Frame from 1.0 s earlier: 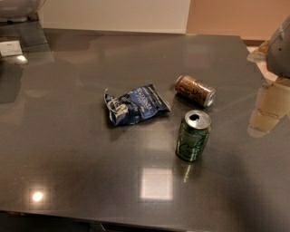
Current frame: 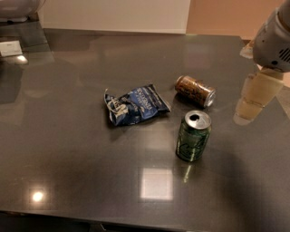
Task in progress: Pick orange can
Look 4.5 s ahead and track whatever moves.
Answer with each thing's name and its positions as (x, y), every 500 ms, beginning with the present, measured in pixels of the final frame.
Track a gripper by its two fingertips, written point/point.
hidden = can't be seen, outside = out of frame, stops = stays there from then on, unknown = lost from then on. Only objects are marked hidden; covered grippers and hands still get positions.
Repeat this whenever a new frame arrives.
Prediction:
orange can: (195, 91) (195, 91) (195, 91) (195, 91) (195, 91) (196, 91) (196, 90) (196, 86) (197, 77) (194, 63)
robot gripper: (240, 122)/(242, 54) (223, 112)/(230, 55) (206, 101)/(218, 56) (194, 95)/(209, 60) (190, 100)/(205, 70) (189, 102)/(202, 79) (192, 101)/(202, 86) (192, 96)/(202, 82) (193, 89)/(203, 74) (192, 76)/(201, 61)

